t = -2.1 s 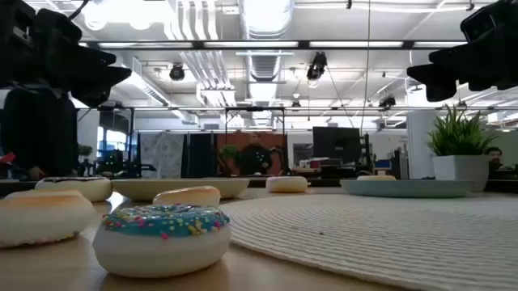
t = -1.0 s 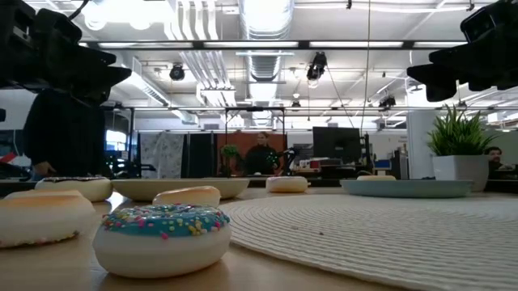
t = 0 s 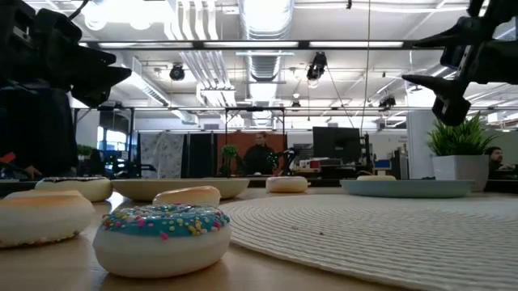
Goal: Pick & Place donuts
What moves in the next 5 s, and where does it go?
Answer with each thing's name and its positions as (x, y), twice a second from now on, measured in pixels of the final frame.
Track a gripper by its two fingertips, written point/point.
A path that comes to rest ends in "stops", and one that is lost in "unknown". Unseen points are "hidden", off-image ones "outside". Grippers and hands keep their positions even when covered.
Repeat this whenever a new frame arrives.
pink frosted donut: (376, 182) (376, 182) (376, 182) (376, 182) (376, 182) (363, 179) (340, 159) (295, 94) (277, 61) (244, 27) (198, 5)
robot's left gripper: (126, 79)/(115, 68) (126, 79)/(115, 68) (126, 79)/(115, 68) (126, 79)/(115, 68) (126, 79)/(115, 68) (126, 79)/(115, 68) (126, 79)/(115, 68) (126, 79)/(115, 68) (129, 33)/(120, 11) (135, 45)/(130, 25) (151, 42)/(145, 22)
robot's right gripper: (407, 49)/(401, 77) (395, 43)/(391, 68) (355, 109)/(373, 120) (351, 150)/(368, 147) (358, 176)/(373, 172) (362, 189)/(373, 186) (332, 159)/(333, 159) (287, 73)/(287, 74) (278, 58)/(278, 58) (249, 20)/(249, 21) outside

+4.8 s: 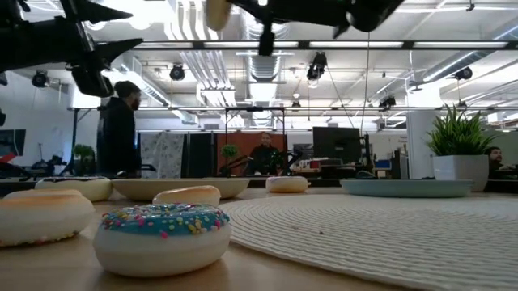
pink frosted donut: (218, 8) (168, 1) hidden hidden hidden hidden (173, 57) (172, 142) (170, 174) (167, 181) (166, 183)
robot's left gripper: (146, 47)/(141, 27) (161, 21)/(154, 0) (173, 6)/outside outside outside outside (182, 44)/(182, 43) (153, 161)/(154, 161) (145, 175)/(155, 169) (102, 134)/(99, 131) (63, 150)/(45, 152)
robot's right gripper: outside outside outside outside outside outside (218, 30)/(229, 54) (254, 59)/(270, 77) (247, 73)/(265, 92) stops

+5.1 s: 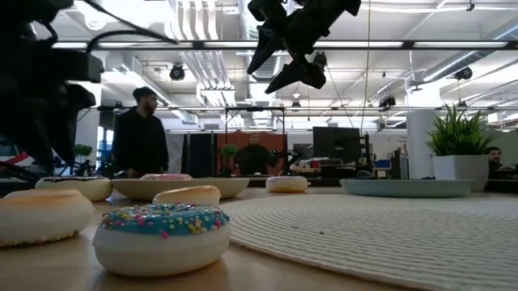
pink frosted donut: (166, 183) (165, 183) (175, 182) (185, 182) (185, 182) (181, 182) stops
chocolate frosted donut: (74, 190) (74, 190) (104, 152) (135, 114) (191, 164) (195, 173) (191, 168) (187, 163) (185, 158) (189, 160) (184, 167)
beige plate: (180, 188) (180, 188) (194, 188) (207, 188) (206, 188) (200, 188) (198, 188) stops
robot's left gripper: (67, 159)/(52, 163) (67, 190)/(55, 195) (87, 175)/(86, 175) (134, 114)/(134, 114) (187, 166)/(187, 166) (191, 177)/(186, 179) (192, 162)/(187, 164) (187, 165)/(182, 168) (182, 158)/(177, 160) (190, 156)/(186, 157) (184, 157)/(179, 157)
robot's right gripper: (250, 74)/(265, 92) (250, 75)/(265, 92) (250, 74)/(265, 92) (273, 93)/(288, 106) (291, 106)/(306, 116) (305, 142)/(323, 149) (285, 161)/(303, 168) (244, 120)/(256, 139) (199, 117)/(205, 133) (192, 117)/(198, 133) (196, 138)/(204, 153)

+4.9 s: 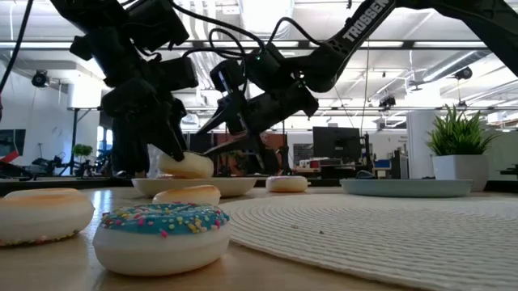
lavender frosted donut: (287, 184) (287, 184) (287, 184) (285, 184) (277, 180) (263, 175) (241, 175) (220, 175) stops
robot's left gripper: (187, 157)/(183, 158) (179, 147)/(173, 147) (169, 128)/(164, 125) (163, 128)/(161, 126) (159, 132)/(157, 130) (151, 120)/(149, 116) (140, 106)/(139, 101) (138, 106)/(137, 101) (109, 109)/(97, 99) (79, 116)/(55, 105) (47, 139)/outside
robot's right gripper: (195, 137)/(203, 152) (197, 134)/(205, 151) (288, 165)/(300, 171) (292, 178)/(307, 185) (280, 179)/(288, 183) (258, 146)/(258, 146) (225, 157)/(230, 160) (226, 152)/(239, 158) (235, 116)/(244, 123) (267, 96)/(275, 107) (333, 115)/(335, 122)

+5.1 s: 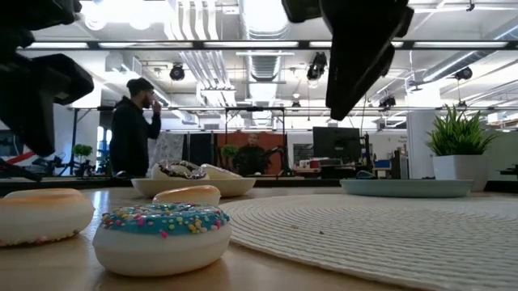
small red frosted donut: (43, 205) (43, 205) (41, 178) (65, 105) (135, 19) (175, 13) (186, 23) (237, 60) (299, 104) (361, 147) (374, 170)
robot's left gripper: (39, 148)/outside (35, 183)/outside (24, 216)/(5, 222) (53, 4)/(52, 4) outside outside (183, 10)/(183, 10) (195, 18)/(194, 13) (184, 53)/(181, 25) (170, 57)/(166, 29) (174, 59)/(172, 34)
robot's right gripper: (333, 109)/(336, 118) (317, 97)/(325, 108) (311, 98)/(322, 108) (239, 35)/(246, 52) outside/(196, 8) outside/(194, 7) (195, 8)/(196, 14) (202, 30)/(203, 32) (311, 123)/(311, 123) (372, 144)/(372, 144) (377, 175)/(378, 176)

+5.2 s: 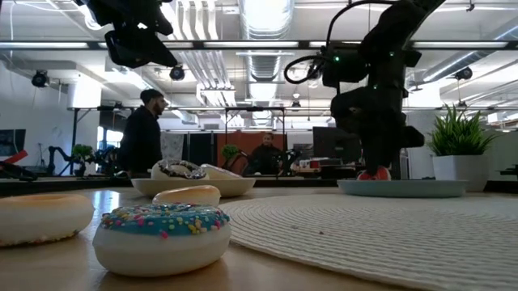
small red and white donut: (187, 200) (187, 200) (187, 200) (187, 200) (187, 200) (188, 200) (188, 201) (198, 185) (225, 134) (250, 72) (238, 70)
robot's left gripper: (174, 59)/(172, 33) (172, 61)/(170, 36) (154, 72)/(144, 51) (114, 103)/(95, 84) (98, 67)/(87, 45) (98, 68)/(88, 46) (99, 70)/(88, 49) (99, 72)/(88, 53) (123, 51)/(115, 29) (192, 37)/(194, 28) (215, 40)/(226, 35)
robot's right gripper: (372, 174)/(376, 176) (373, 171)/(384, 173) (324, 109)/(320, 120) (239, 109)/(226, 109) (206, 151)/(189, 141) (195, 178)/(184, 165) (197, 216)/(185, 198) (201, 209)/(199, 203) (234, 128)/(234, 128) (250, 67)/(251, 68) (241, 67)/(241, 67)

